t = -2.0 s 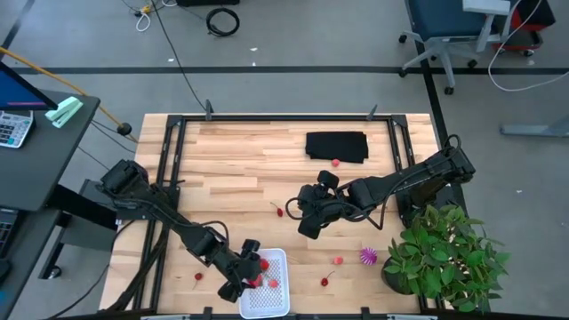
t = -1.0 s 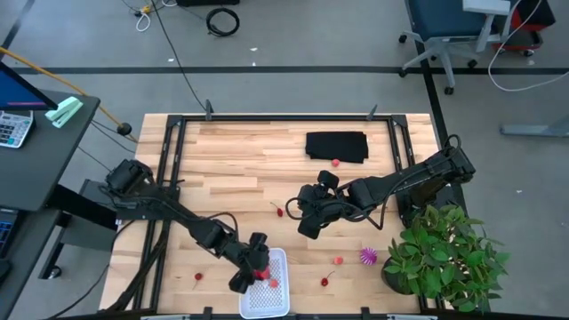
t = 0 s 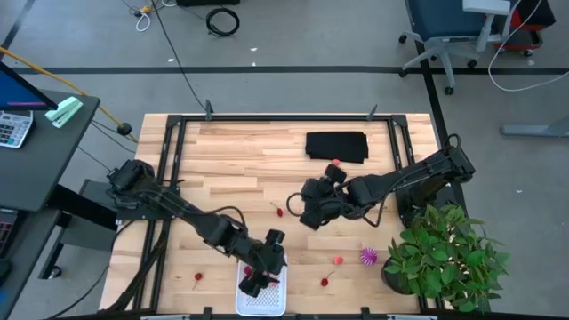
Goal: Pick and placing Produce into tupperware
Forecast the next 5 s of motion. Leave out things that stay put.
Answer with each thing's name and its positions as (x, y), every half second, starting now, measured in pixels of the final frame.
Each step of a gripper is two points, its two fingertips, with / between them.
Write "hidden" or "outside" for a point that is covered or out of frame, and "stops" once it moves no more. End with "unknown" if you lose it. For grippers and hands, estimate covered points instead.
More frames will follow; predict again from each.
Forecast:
pink cherry: (335, 163) hidden hidden hidden hidden hidden hidden (311, 180) (297, 227) (277, 252) hidden
robot's left gripper: (286, 266)/(279, 282) (272, 207)/(267, 222) (252, 158)/(252, 172) (255, 140)/(256, 153) (255, 139)/(257, 151) (256, 139)/(257, 151) (256, 139)/(257, 151) (258, 138)/(259, 150) stops
robot's right gripper: (306, 194)/(311, 185) (322, 162)/(329, 155) (332, 161)/(339, 156) (333, 163)/(340, 158) (335, 166)/(342, 162) (333, 166)/(339, 162) (329, 166)/(332, 164) (308, 182)/(310, 179) (296, 232)/(295, 227) (271, 258)/(270, 252) (272, 289)/(271, 283)

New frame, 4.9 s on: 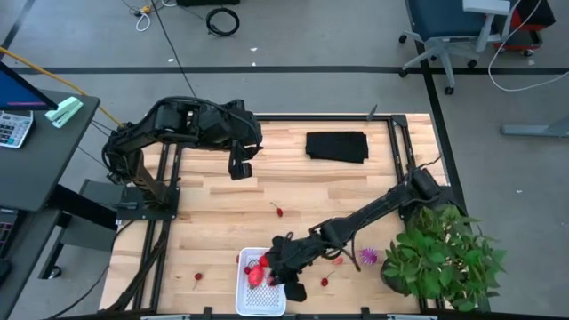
robot's left gripper: (262, 137)/(263, 148) (262, 137)/(263, 147) (264, 136)/(265, 147) (264, 136)/(265, 147) (264, 136)/(265, 147) (264, 137)/(265, 147) (251, 147)/(253, 156) (236, 206)/(237, 213) (229, 232)/(230, 238) (227, 238)/(227, 243) (226, 238)/(227, 244)
robot's right gripper: (269, 285)/(268, 280) (274, 284)/(273, 277) (265, 284)/(262, 277) (270, 287)/(268, 280) (270, 286)/(268, 278) (269, 287)/(266, 275) (286, 284)/(284, 271) (309, 297)/(308, 283) (330, 269)/(333, 258) (350, 258)/(357, 242) (360, 258)/(368, 243)

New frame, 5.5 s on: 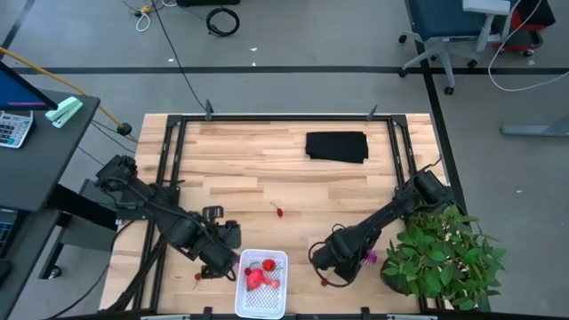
robot's left gripper: (224, 242)/(224, 247) (224, 243)/(224, 249) (224, 243)/(224, 249) (223, 242)/(223, 247) (223, 240)/(223, 245) (225, 226)/(225, 231) (225, 224)/(226, 229) (225, 225)/(226, 230) (225, 226)/(226, 230) (218, 238)/(218, 241) (202, 274)/(204, 276)
robot's right gripper: (362, 262)/(370, 247) (373, 260)/(382, 246) (369, 260)/(377, 248) (335, 265)/(341, 251) (276, 270)/(279, 253) (272, 289)/(268, 272) (273, 286)/(269, 269) (276, 287)/(272, 271) (273, 287)/(268, 268) stops

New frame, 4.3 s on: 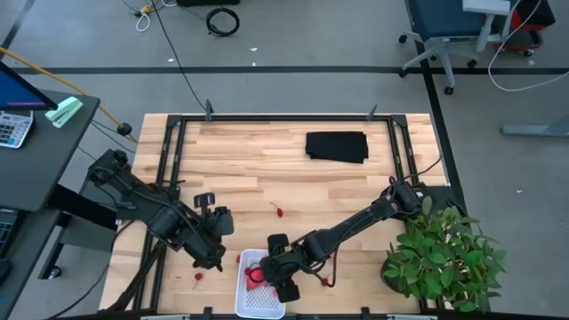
robot's left gripper: (224, 228)/(224, 232) (208, 259)/(209, 263) (198, 285)/(199, 287) (190, 284)/(191, 286) (188, 276)/(190, 280) (192, 273)/(197, 284) (195, 269)/(200, 279) (195, 270)/(200, 278) (199, 270)/(202, 274) (223, 267)/(225, 272) (250, 258)/(251, 264)
robot's right gripper: (271, 286)/(267, 264) (266, 287)/(263, 265) (270, 287)/(265, 266) (265, 277)/(261, 256) (264, 276)/(262, 255) (267, 284)/(265, 262) (269, 288)/(266, 267) (269, 288)/(265, 266) (269, 288)/(265, 266) (274, 286)/(270, 265) (282, 285)/(280, 264)

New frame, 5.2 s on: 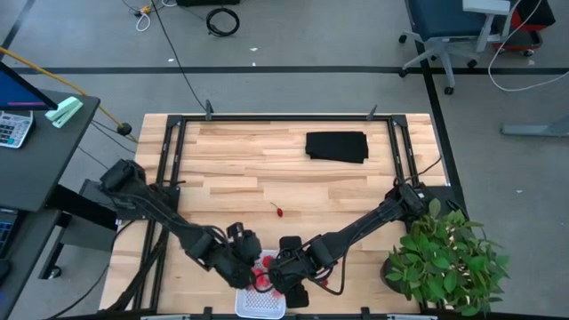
robot's left gripper: (257, 254)/(259, 259) (258, 261)/(259, 270) (253, 263)/(254, 275) (212, 241)/(213, 250) (207, 247)/(207, 253) (196, 258)/(197, 263) (191, 264)/(191, 269) (193, 263)/(194, 266) (195, 262)/(195, 265) (196, 262)/(196, 264) (199, 261)/(199, 262)
robot's right gripper: (283, 287)/(282, 266) (284, 288)/(282, 267) (276, 287)/(275, 266) (276, 264)/(277, 244) (269, 234)/(270, 216) (282, 210)/(285, 194) (274, 207)/(277, 193) (273, 205)/(277, 192) (277, 205)/(280, 193) (275, 207)/(279, 194) (274, 211)/(277, 199)

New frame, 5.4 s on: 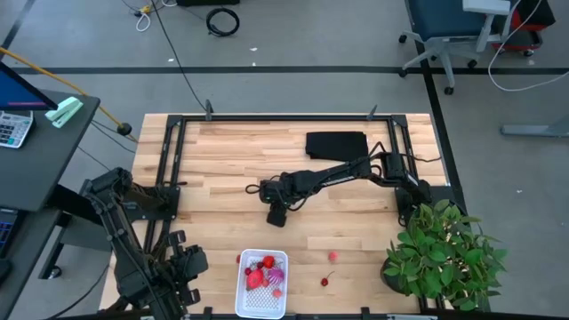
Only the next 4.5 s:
robot's left gripper: (199, 260)/(200, 262) (199, 260)/(200, 262) (200, 263)/(201, 265) (201, 265)/(201, 266) (201, 265)/(201, 266) (201, 265)/(202, 266) (202, 265)/(202, 267) (204, 264)/(205, 266) (208, 269)/(208, 270) (209, 268)/(209, 270)
robot's right gripper: (274, 208)/(276, 201) (274, 214)/(274, 211) (276, 223)/(277, 212) (274, 223)/(274, 209) (275, 224)/(275, 213) (274, 220)/(274, 220) (265, 223)/(265, 223) (277, 282)/(277, 282) (267, 290)/(267, 290) (262, 284)/(262, 283)

